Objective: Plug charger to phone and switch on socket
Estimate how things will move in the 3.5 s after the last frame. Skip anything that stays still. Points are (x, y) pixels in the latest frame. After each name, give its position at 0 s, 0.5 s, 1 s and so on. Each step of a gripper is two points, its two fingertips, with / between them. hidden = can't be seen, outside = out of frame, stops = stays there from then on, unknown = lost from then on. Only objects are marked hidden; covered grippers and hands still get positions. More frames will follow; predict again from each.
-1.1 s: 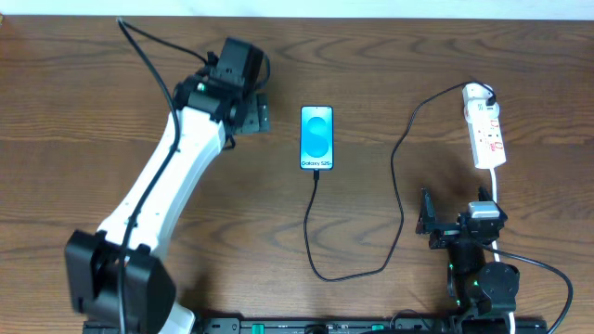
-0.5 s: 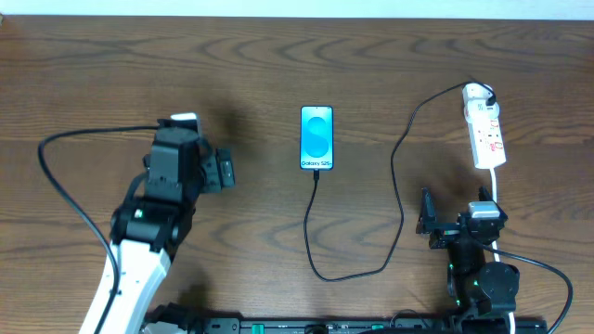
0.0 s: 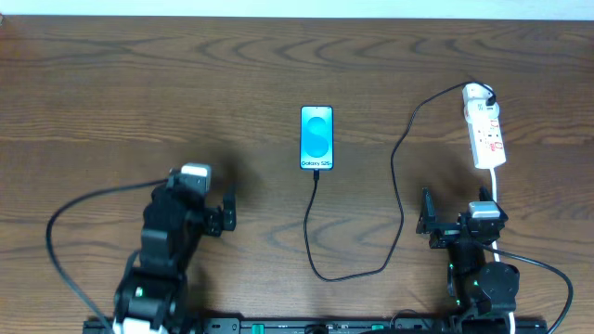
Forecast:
robot's left gripper: (186, 176)/(232, 184) (182, 182)/(230, 190) (170, 187)/(219, 191) (159, 189)/(209, 189) stops

